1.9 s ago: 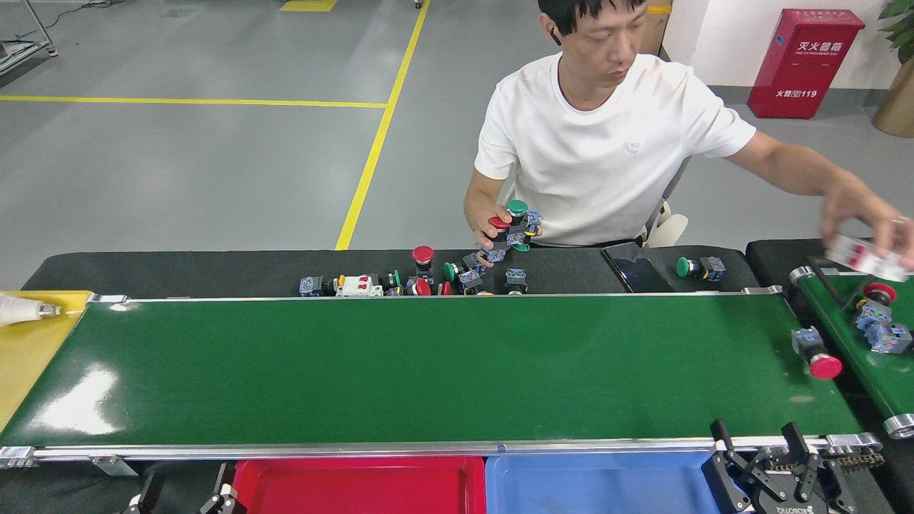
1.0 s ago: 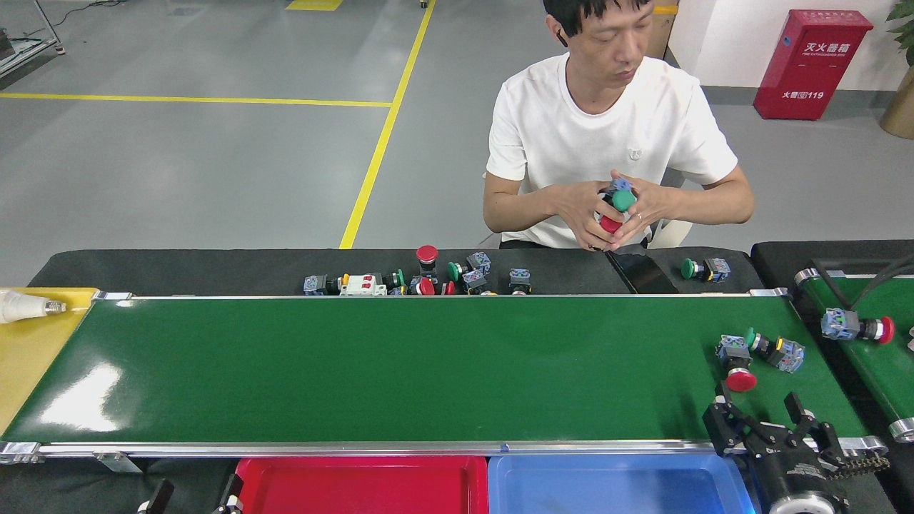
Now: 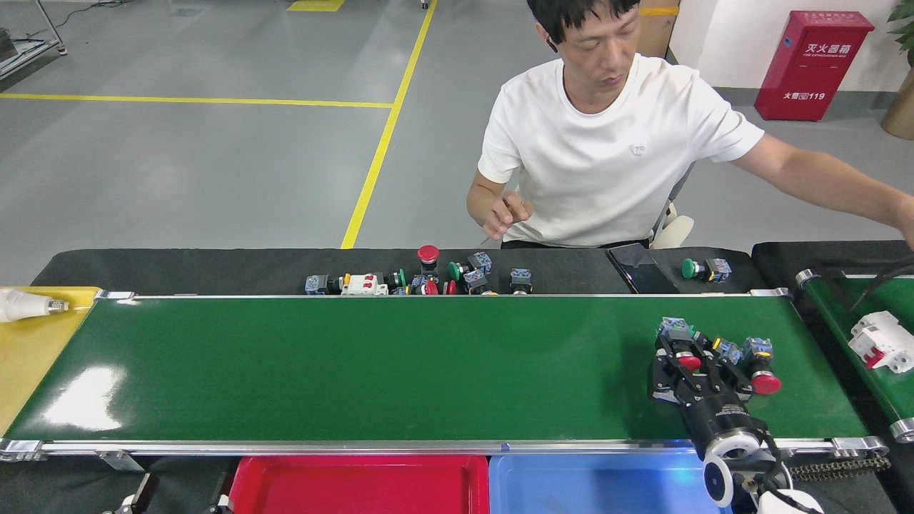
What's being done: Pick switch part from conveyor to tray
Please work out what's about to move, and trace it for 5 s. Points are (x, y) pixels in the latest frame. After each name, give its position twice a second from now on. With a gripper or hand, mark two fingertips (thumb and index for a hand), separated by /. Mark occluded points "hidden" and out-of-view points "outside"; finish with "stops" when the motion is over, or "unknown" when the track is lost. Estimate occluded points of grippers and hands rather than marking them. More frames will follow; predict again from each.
red push-button switch: (678, 344) (497, 427) hidden hidden hidden hidden hidden hidden hidden hidden hidden
red push-button switch: (761, 366) (733, 368) (708, 371) (673, 370) (631, 366) (591, 374) (510, 424) hidden hidden hidden hidden
green push-button switch: (718, 350) (683, 351) (659, 352) (625, 351) (585, 348) (558, 344) (532, 345) (504, 346) (465, 346) (419, 346) (383, 347)
white circuit breaker: (883, 343) (831, 358) (806, 363) (769, 362) (724, 356) (693, 357) (663, 358) (634, 358) (594, 356) (544, 352) (506, 349)
green push-button switch: hidden hidden hidden (854, 351) (783, 368) (752, 379) (722, 380) (693, 381) (653, 378) (604, 371) (568, 360)
green push-button switch: hidden hidden hidden hidden (839, 374) (779, 384) (750, 386) (720, 387) (679, 385) (628, 377) (591, 368)
red push-button switch: hidden hidden hidden hidden (857, 353) (804, 364) (775, 366) (747, 367) (706, 365) (656, 357) (619, 354)
green push-button switch: (470, 266) (476, 266) (484, 264) (491, 262) (506, 260) (584, 255) (772, 327) (823, 361) (752, 355) (700, 346) (662, 343)
yellow push-button switch: (520, 283) (526, 283) (524, 283) (519, 283) (523, 281) (602, 278) (805, 331) (896, 360) (830, 361) (740, 339) (695, 334)
red push-button switch: (427, 266) (433, 264) (446, 261) (448, 263) (440, 270) (445, 271) (455, 272) (500, 272) (536, 279) (515, 280) (504, 269)
red push-button switch: (466, 284) (471, 284) (480, 282) (504, 282) (542, 282) (574, 277) hidden hidden (877, 343) (780, 324) (742, 327)
red push-button switch: (424, 287) (430, 286) (440, 284) (444, 284) (446, 286) (454, 286) (451, 284) (504, 281) (555, 281) (528, 281) (515, 278)
orange push-button switch: (327, 286) (332, 284) (339, 282) (337, 282) (327, 285) (329, 284) (333, 283) (335, 283) (329, 284) (317, 289) (350, 279)
white breaker with red levers: (364, 286) (370, 284) (376, 283) (374, 284) (364, 286) (366, 285) (370, 285) (373, 284) (367, 285) (355, 288) (385, 281)
green push-button switch: (387, 281) (394, 280) (400, 279) (398, 280) (393, 281) (398, 280) (401, 279) (404, 278) (399, 278) (382, 281) (403, 267)
hand on the left: (528, 211)/(510, 221) (485, 221)/(462, 226) (472, 245)/(451, 245) (457, 266)/(436, 272) (455, 276)/(434, 293) (465, 276)/(447, 294) (467, 269)/(448, 292) (507, 268)/(497, 288) (459, 252)/(443, 259) (388, 284)/(347, 287) (415, 262)/(384, 271)
hand on the right: outside (851, 278)/(906, 272) (620, 270)/(646, 280) (487, 267)/(494, 287) (506, 268)/(508, 286) (580, 262)/(588, 277) (757, 314)/(802, 317) (704, 299)/(740, 308) (530, 247)/(528, 275) (494, 267)/(498, 286) (493, 275)/(505, 288)
robot's left gripper: (160, 478)/(229, 479) (178, 477)/(245, 478) (181, 475)/(247, 475) (182, 473)/(249, 473) (179, 474)/(246, 474) (178, 471)/(245, 471) (184, 460)/(251, 461) (179, 457)/(246, 459) (158, 463)/(227, 463) (285, 382)/(343, 408) (322, 345)/(372, 365)
robot's right gripper: (677, 341)/(674, 341) (496, 421)/(488, 428) (470, 446)/(429, 494) (683, 380)/(622, 373) (658, 386)/(599, 379) (607, 361)/(598, 360) (564, 370)/(554, 372) (464, 468)/(414, 510) (598, 382)/(542, 387) (596, 378)/(539, 381) (514, 345)/(509, 346)

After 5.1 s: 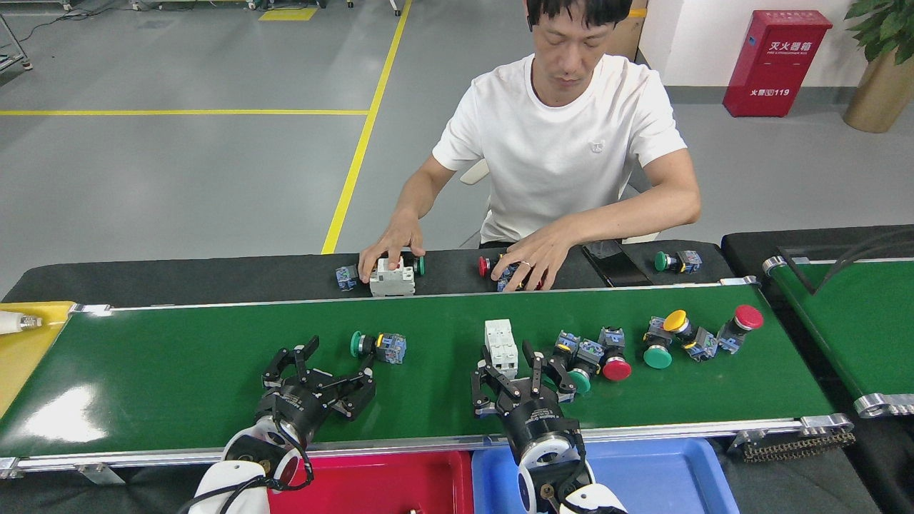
green push-button switch: (378, 347) (353, 342) (325, 340) (260, 450) hidden hidden hidden hidden hidden hidden hidden
white circuit breaker: (501, 348) (503, 351) (593, 475) hidden hidden hidden hidden hidden hidden hidden hidden
green push-button switch: (563, 358) (530, 358) (484, 361) (462, 365) (432, 368) (402, 368) (373, 367) (340, 368) (304, 370) (281, 366) (244, 412)
green push-button switch: (586, 367) (552, 366) (508, 368) (487, 372) (455, 375) (425, 377) (395, 376) (363, 377) (330, 376) (304, 366) (270, 412)
red push-button switch: (614, 354) (578, 353) (538, 355) (518, 359) (487, 362) (458, 364) (429, 364) (396, 365) (362, 367) (338, 364) (312, 364)
green push-button switch: (657, 343) (622, 341) (584, 341) (564, 346) (535, 350) (507, 352) (478, 353) (447, 353) (413, 355) (377, 356) (350, 359)
yellow push-button switch: (690, 334) (653, 333) (615, 333) (596, 338) (568, 343) (540, 345) (506, 346) (485, 335) (457, 333) (420, 334) (394, 336)
red push-button switch: (503, 267) (514, 249) (678, 279) (693, 338) (673, 357) (646, 360) (616, 348) (586, 339) (554, 337) (519, 337) (493, 340)
red push-button switch: (738, 328) (699, 326) (659, 324) (641, 329) (614, 334) (586, 337) (557, 338) (540, 338) (516, 347) (420, 442) (439, 483)
red push-button switch: (514, 277) (522, 266) (686, 266) (724, 326) (711, 346) (684, 349) (656, 350) (625, 350) (590, 350) (554, 351) (528, 353)
red switch with yellow collar: (523, 267) (528, 255) (678, 257) (748, 337) (743, 361) (715, 365) (686, 367) (653, 367) (616, 366) (580, 367) (554, 369)
orange push-button switch: (356, 277) (357, 272) (352, 273) (389, 266) (612, 267) (750, 358) (756, 392) (722, 393) (685, 391) (648, 392) (619, 395)
white breaker with red levers: (391, 280) (395, 277) (386, 278) (421, 258) (638, 237) (744, 301) (759, 339) (733, 344) (697, 342) (662, 343) (637, 346)
green push-button switch: (407, 264) (404, 268) (399, 273) (432, 251) (634, 246) (725, 300) (737, 328) (713, 330) (677, 329) (643, 330) (618, 333)
hand on the left: (421, 257)/(393, 267) (421, 258)/(395, 274) (399, 263)/(379, 278) (426, 239)/(412, 258) (638, 221)/(637, 247) (773, 297)/(789, 317) (713, 276)/(722, 292) (587, 260)/(594, 273) (543, 260)/(548, 272) (541, 260)/(545, 271) (551, 256)/(556, 269)
hand on the right: (494, 276)/(507, 288) (508, 253)/(511, 274) (651, 257)/(683, 280) (648, 250)/(662, 266) (707, 237)/(703, 254) (725, 235)/(719, 251) (722, 238)/(719, 253) (618, 185)/(614, 195) outside outside outside
robot's left gripper: (323, 342)/(373, 361) (341, 333)/(377, 347) (325, 343)/(329, 344) (246, 456)/(258, 461) (214, 508)/outside (128, 493)/(198, 493) (188, 447)/(253, 456) (290, 398)/(346, 421) (289, 369)/(342, 388) (306, 354)/(315, 357) (262, 412)/(274, 416)
robot's right gripper: (509, 345)/(506, 346) (506, 340)/(502, 341) (611, 461)/(586, 489) (638, 429)/(597, 458) (669, 397)/(614, 399) (634, 375)/(579, 377) (594, 341)/(542, 342) (536, 338)/(534, 338) (511, 331)/(508, 332) (436, 419)/(385, 460) (526, 359)/(470, 377)

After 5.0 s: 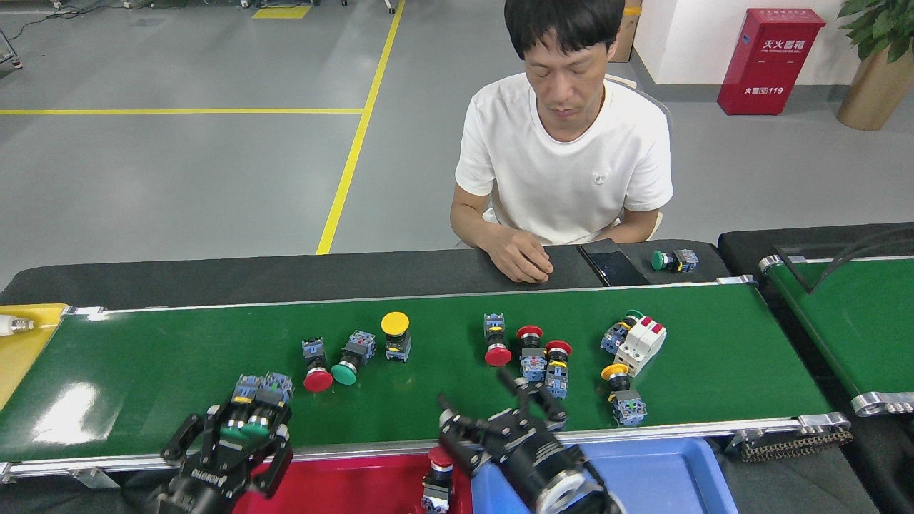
green push-button switch: (241, 404) (273, 482) (269, 498) stops
green push-button switch: (267, 404) (303, 484) (350, 495) stops
red push-button switch: (316, 364) (280, 368) (263, 364) (243, 361) (201, 364) (176, 352) (158, 390) (277, 471) (309, 477) stops
green push-button switch: (353, 358) (321, 361) (303, 357) (283, 354) (245, 342) (224, 320) (208, 311) (181, 310) (153, 310) (128, 307) (101, 309)
yellow push-button switch: (397, 336) (364, 340) (346, 337) (326, 336) (284, 338) (255, 338) (226, 337) (195, 338) (163, 338) (135, 337) (106, 337)
red push-button switch: (496, 340) (465, 343) (447, 343) (427, 343) (387, 344) (358, 344) (329, 344) (297, 345) (267, 346) (238, 344) (210, 344)
red push-button switch: (438, 483) (444, 487) (452, 488) (457, 487) (452, 486) stops
red push-button switch: (531, 353) (499, 356) (482, 357) (461, 357) (420, 358) (390, 358) (361, 358) (328, 360) (296, 360) (268, 359) (240, 353)
red switch with yellow collar: (557, 368) (524, 371) (504, 374) (483, 374) (440, 375) (410, 376) (379, 377) (346, 378) (313, 378) (284, 377) (257, 372)
orange push-button switch: (623, 394) (589, 398) (571, 401) (547, 404) (509, 405) (398, 488) (365, 510) stops
white breaker with red levers: (640, 346) (609, 349) (593, 353) (571, 354) (532, 353) (501, 353) (473, 354) (442, 355) (410, 357) (379, 356) (348, 356)
green push-button switch: (621, 333) (592, 336) (576, 340) (556, 341) (515, 340) (485, 341) (457, 341) (426, 341) (396, 342) (366, 343) (337, 343)
hand on the left: (547, 258)/(551, 271) (593, 238)/(603, 247) (606, 239)/(615, 256) (618, 243)/(624, 260) (611, 240)/(617, 259) (603, 239)/(611, 258) (612, 238)/(618, 254) stops
hand on the right: outside (496, 240)/(482, 244) (514, 240)/(500, 244) (521, 241)/(507, 246) (515, 240)/(499, 244) (513, 240)/(497, 244) (516, 240)/(502, 244) stops
robot's left gripper: (264, 400)/(274, 403) (267, 469)/(324, 503) (179, 465)/(245, 479) (151, 424)/(218, 426) (181, 378)/(241, 382) (185, 341)/(190, 341) (172, 383)/(176, 383) (279, 469)/(310, 485) (241, 467)/(302, 488) (121, 471)/(190, 467) (141, 396)/(205, 398)
robot's right gripper: (501, 373)/(446, 396) (671, 401)/(610, 406) (622, 396)/(565, 405) (542, 401)/(532, 403) (514, 392)/(511, 393) (433, 465)/outside (564, 370)/(511, 384) (778, 389)/(713, 381) (783, 412)/(718, 408) (780, 400)/(715, 397) (773, 398)/(708, 396)

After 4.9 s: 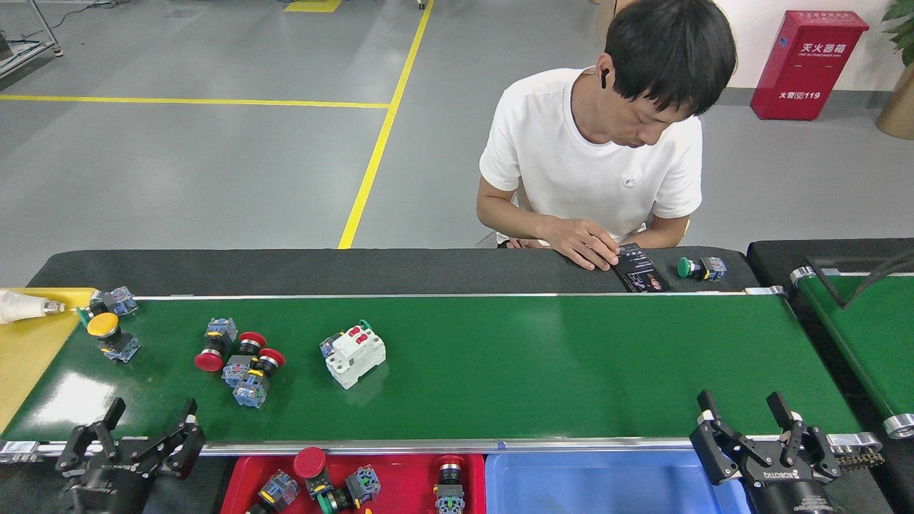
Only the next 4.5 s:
green push-button switch: (274, 495) (273, 495) (273, 493) (273, 493) (273, 494) (274, 494) (271, 493) (266, 494) (258, 498) (254, 501)
red push-button switch: (313, 474) (312, 473) (311, 472) (311, 472) (313, 473) (314, 473) (302, 473) (299, 476) (290, 480) (287, 483)
green push-button switch: (107, 307) (70, 319) (45, 327) (43, 328) (49, 326) (51, 326) (51, 326) (45, 329) (28, 339) (14, 350)
yellow push-button switch: (111, 337) (80, 337) (47, 343) (23, 356) (18, 363) (20, 363) (21, 362) (15, 366) (6, 376) (3, 380)
red push-button switch: (216, 344) (186, 343) (166, 341) (165, 352) (224, 412) (321, 478) (340, 481) (336, 483) (328, 487) (326, 488)
red push-button switch: (243, 358) (225, 329) (205, 311) (190, 307) (177, 306) (152, 305) (127, 304) (106, 305) (70, 318) (31, 330)
red switch with yellow collar: (258, 377) (249, 351) (234, 336) (217, 338) (198, 341) (170, 341) (143, 340) (107, 344) (61, 353) (26, 357)
white breaker with red levers: (354, 356) (321, 356) (289, 356) (258, 356) (229, 356) (200, 356) (172, 356) (135, 359) (87, 369) (54, 374)
green push-button switch: (343, 343) (309, 343) (278, 343) (251, 343) (226, 342) (202, 341) (175, 341) (141, 343) (95, 350) (61, 356)
hand on the left: (611, 241)/(617, 261) (611, 239)/(617, 258) (609, 239)/(614, 257) (607, 240)/(613, 259) (610, 240)/(617, 260) (617, 238)/(616, 258) (654, 240)/(630, 259) (646, 253)/(630, 264) (602, 211)/(598, 223) (486, 154)/(480, 140)
hand on the right: (521, 240)/(507, 244) (519, 240)/(505, 244) (518, 240)/(503, 244) (518, 240)/(503, 244) (520, 240)/(506, 244) (523, 240)/(509, 244) (525, 239)/(511, 244) (520, 240)/(506, 244) (508, 237)/(494, 243) (498, 237)/(484, 243)
robot's left gripper: (129, 403)/(196, 404) (168, 351)/(228, 353) (166, 335)/(191, 335) (173, 331)/(174, 331) (207, 414)/(210, 415) (304, 461)/(353, 502) (252, 459)/(311, 486) (137, 474)/(204, 473) (141, 475)/(207, 473) (153, 471)/(221, 464)
robot's right gripper: (773, 398)/(709, 396) (771, 398)/(706, 396) (752, 398)/(689, 398) (751, 399)/(688, 399) (751, 404)/(688, 404) (751, 405)/(688, 405) (751, 405)/(688, 405) (770, 410)/(707, 406) (804, 419)/(739, 410) (789, 423)/(724, 421)

